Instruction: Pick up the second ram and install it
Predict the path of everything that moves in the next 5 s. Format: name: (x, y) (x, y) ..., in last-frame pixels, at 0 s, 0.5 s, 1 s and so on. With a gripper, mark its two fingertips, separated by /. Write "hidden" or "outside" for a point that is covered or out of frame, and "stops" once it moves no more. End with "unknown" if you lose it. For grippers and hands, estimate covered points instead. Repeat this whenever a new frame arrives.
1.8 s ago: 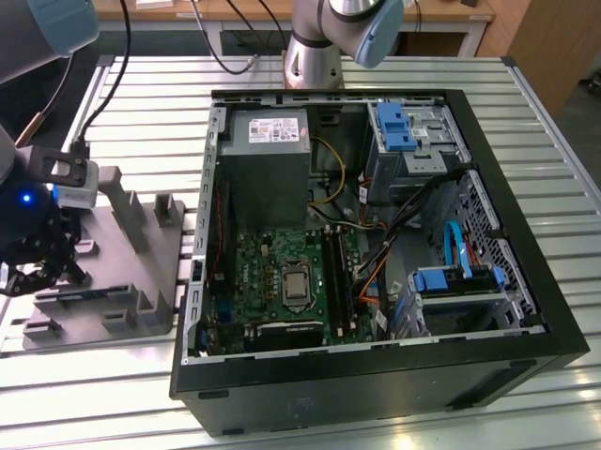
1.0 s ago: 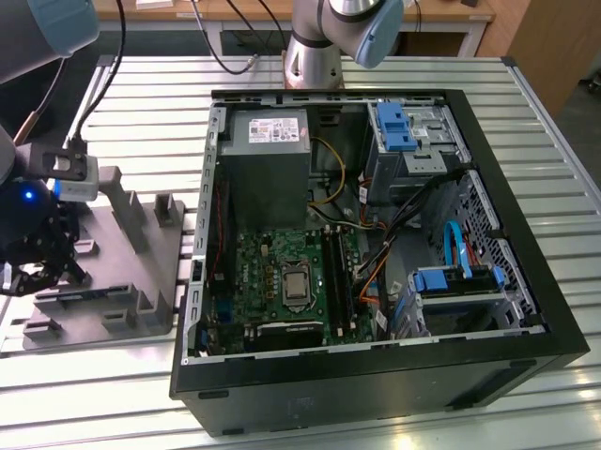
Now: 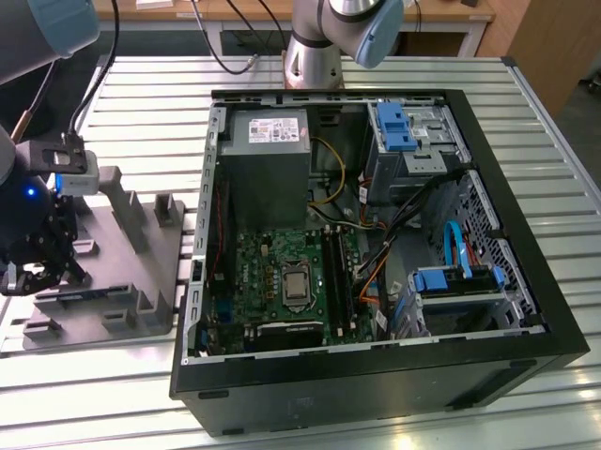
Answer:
robot gripper: (72, 284)/(80, 277) (74, 285)/(80, 277) (75, 285)/(80, 277) (75, 285)/(81, 277) (76, 287)/(81, 278) (76, 289)/(82, 280) (77, 291)/(83, 281) (78, 293)/(83, 283) (79, 295)/(85, 284) (81, 298)/(86, 285) (83, 300)/(88, 287)

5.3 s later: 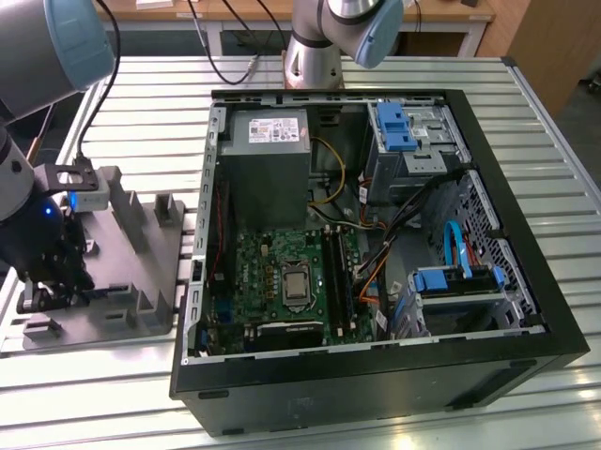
robot gripper: (85, 302)/(89, 288) (86, 298)/(89, 290) (86, 296)/(88, 292) (86, 296)/(88, 292) (86, 296)/(88, 292) (86, 296)/(88, 292) (85, 295)/(87, 291) (83, 293)/(85, 289) stops

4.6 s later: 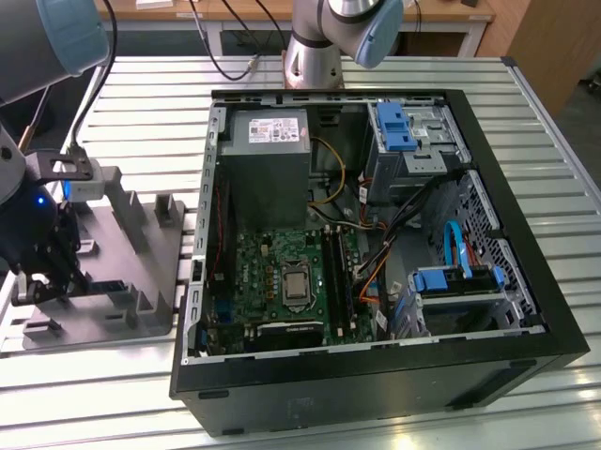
RAM stick: (77, 289) (76, 288) (75, 287) (73, 285) (71, 284) (70, 282) (69, 280) (67, 278) (66, 276) stops
robot gripper: (81, 291)/(83, 286) (80, 290)/(82, 285) (79, 288)/(81, 284) (78, 286)/(80, 281) (77, 285)/(78, 280) (75, 283)/(77, 278) (74, 281)/(76, 277) (73, 279)/(75, 275) (71, 277)/(73, 273) stops

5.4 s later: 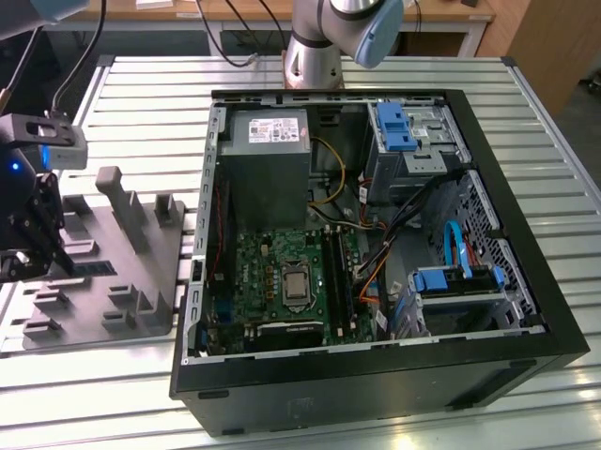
RAM stick: (62, 271) (60, 268) (58, 266) (56, 264) (54, 262) (51, 259) (50, 257) (47, 254) (45, 251) (42, 247) (39, 244)
robot gripper: (68, 272)/(69, 267) (65, 269)/(67, 265) (63, 267)/(65, 262) (61, 265)/(62, 260) (58, 263)/(60, 258) (56, 260)/(58, 255) (54, 258)/(56, 253) (52, 255)/(54, 250) (50, 252)/(52, 247) (47, 248)/(49, 244) (44, 245)/(46, 240)

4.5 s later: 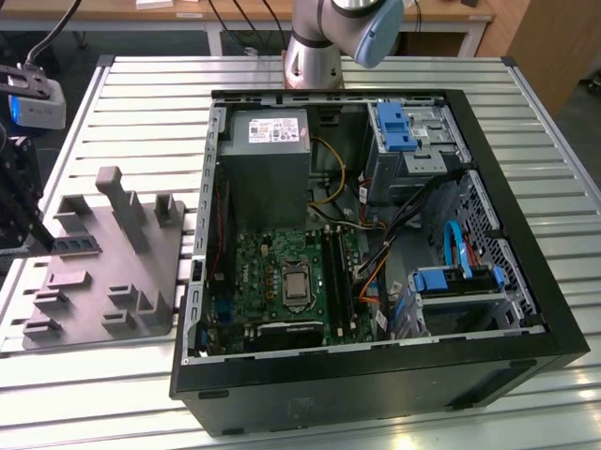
RAM stick: (42, 247) (39, 244) (37, 241) (34, 238) (32, 235) (30, 232) (28, 230) (25, 227) (23, 224) (21, 222) (19, 220)
robot gripper: (47, 248)/(49, 244) (44, 245)/(46, 240) (41, 242)/(43, 237) (39, 239)/(41, 234) (37, 236)/(39, 231) (34, 233)/(36, 229) (32, 231)/(34, 226) (30, 228)/(32, 223) (27, 225)/(29, 220) (25, 223)/(27, 218) (24, 221)/(26, 217)

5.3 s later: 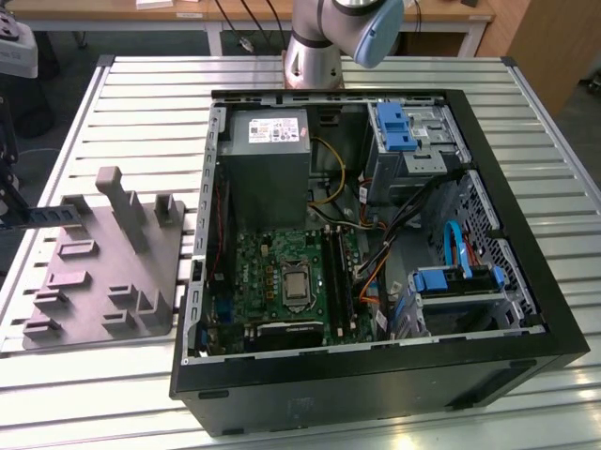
RAM stick: (19, 219) (17, 217) (15, 214) (13, 211) (11, 209) (9, 206) (6, 204) (4, 201) (2, 198) (1, 195) (0, 193)
robot gripper: (23, 220)/(25, 216) (22, 218)/(23, 213) (20, 215)/(21, 210) (18, 212)/(19, 207) (16, 210)/(18, 205) (13, 207)/(15, 203) (11, 204)/(13, 200) (8, 202)/(10, 197) (6, 199)/(8, 194) (3, 196)/(5, 192) (2, 194)/(4, 189)

